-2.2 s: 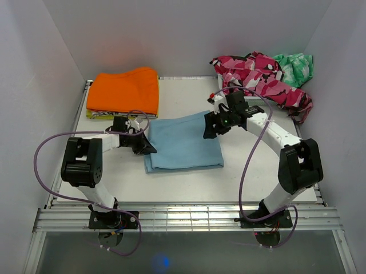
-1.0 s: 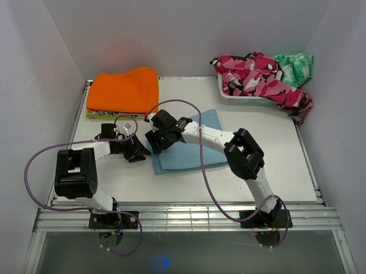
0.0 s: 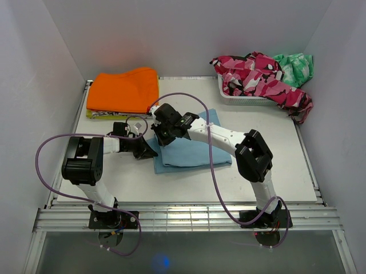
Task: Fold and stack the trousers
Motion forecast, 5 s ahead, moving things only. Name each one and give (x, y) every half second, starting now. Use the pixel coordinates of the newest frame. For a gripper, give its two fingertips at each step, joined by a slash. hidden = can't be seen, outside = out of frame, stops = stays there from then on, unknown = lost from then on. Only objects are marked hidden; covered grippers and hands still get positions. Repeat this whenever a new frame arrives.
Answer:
folded light blue trousers: (190, 142) (190, 142) (189, 142) (186, 142) (185, 143) (184, 142) (178, 137) stops
robot's left gripper: (157, 155)/(157, 155) (158, 155)/(158, 155) (158, 154)/(158, 154) (145, 152)/(149, 149) (147, 142)/(151, 141) (162, 165)/(163, 164) (144, 142)/(151, 139) (117, 136)/(128, 128) (113, 148)/(122, 136) (128, 156)/(139, 145) (139, 154)/(150, 145)
robot's right gripper: (160, 144)/(160, 144) (158, 146)/(158, 146) (156, 146)/(156, 146) (155, 151)/(155, 151) (162, 132)/(172, 123) (201, 163)/(208, 163) (190, 139)/(198, 135) (152, 162)/(156, 148) (155, 163)/(156, 156) (155, 156)/(155, 155) (154, 152)/(155, 152)

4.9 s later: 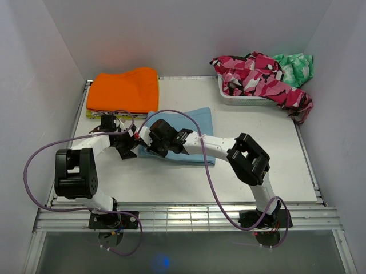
folded light blue trousers: (178, 136) (178, 137) (178, 138) (178, 139) (177, 139) (179, 138) (188, 127) (181, 95) (140, 78) (118, 81) (119, 87)
robot's left gripper: (137, 155)/(149, 145) (152, 150)/(153, 149) (152, 153)/(153, 152) (151, 156)/(153, 154) (151, 157)/(152, 155) (153, 153)/(155, 152) (159, 132)/(161, 132) (150, 97)/(153, 97) (105, 75)/(108, 75) (89, 89)/(92, 88) (91, 98)/(94, 97)
robot's right gripper: (154, 152)/(154, 152) (154, 151)/(155, 150) (206, 135)/(218, 128) (216, 156)/(226, 161) (204, 156)/(212, 162) (210, 157)/(210, 157) (211, 147)/(212, 147) (204, 111)/(205, 111) (167, 81)/(168, 80) (146, 99)/(147, 99) (147, 103)/(147, 102)

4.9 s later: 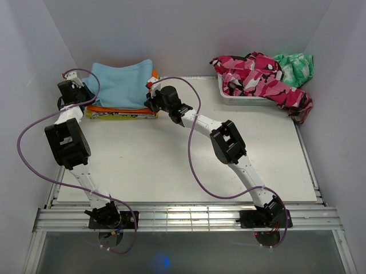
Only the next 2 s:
robot's left gripper: (91, 97)/(94, 97) (79, 100)/(90, 95) (62, 83)/(78, 77) (91, 107)/(105, 104) (105, 141)/(119, 140)
robot's right gripper: (147, 103)/(147, 102) (148, 105)/(157, 99) (167, 80)/(182, 70) (246, 107)/(265, 100) (248, 149)/(265, 144)

